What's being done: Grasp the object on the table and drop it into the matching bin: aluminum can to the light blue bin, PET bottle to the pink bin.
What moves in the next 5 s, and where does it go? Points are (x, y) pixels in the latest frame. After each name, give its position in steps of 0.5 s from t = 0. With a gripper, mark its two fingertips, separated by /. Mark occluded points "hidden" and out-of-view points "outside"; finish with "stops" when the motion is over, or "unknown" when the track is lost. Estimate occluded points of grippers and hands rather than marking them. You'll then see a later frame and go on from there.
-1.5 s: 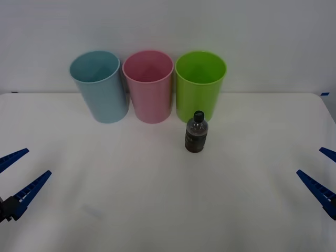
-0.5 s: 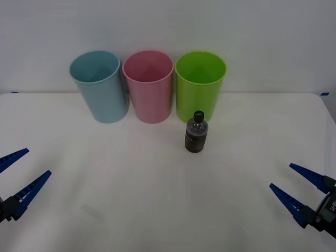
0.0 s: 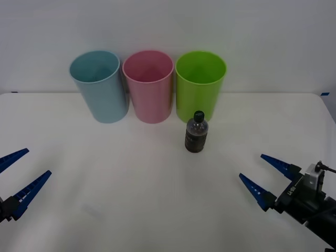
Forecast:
PET bottle with black cap: (196, 133) (196, 133) (196, 133) (196, 133) (196, 133) (196, 133) (196, 133) (193, 132) (194, 130) (191, 119) (185, 92)
robot's right gripper: (241, 173)/(262, 156) (219, 163)/(243, 145) (202, 154)/(226, 138) (188, 146)/(214, 131) (185, 138)/(210, 125) (177, 134)/(202, 122) (176, 135)/(200, 123) (184, 130)/(191, 127) (184, 127)/(191, 123) (179, 117)/(186, 113) (174, 94)/(182, 91)

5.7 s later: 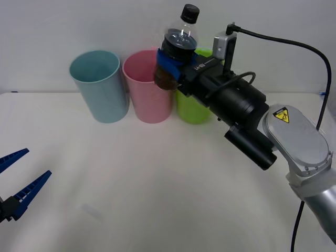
PET bottle with black cap: (176, 50) (163, 34) (153, 24) (148, 30) (150, 54) (148, 94) (148, 97) (148, 97) (148, 97) (149, 94) (149, 93)
robot's right gripper: (160, 48)/(168, 45) (148, 29)/(156, 27) (140, 21)/(149, 20) (137, 23)/(146, 22) (130, 25)/(156, 21) (136, 26)/(167, 20) (160, 45)/(190, 35) (198, 79)/(227, 66) (231, 115)/(259, 97) (256, 154)/(284, 132) (277, 185)/(302, 161)

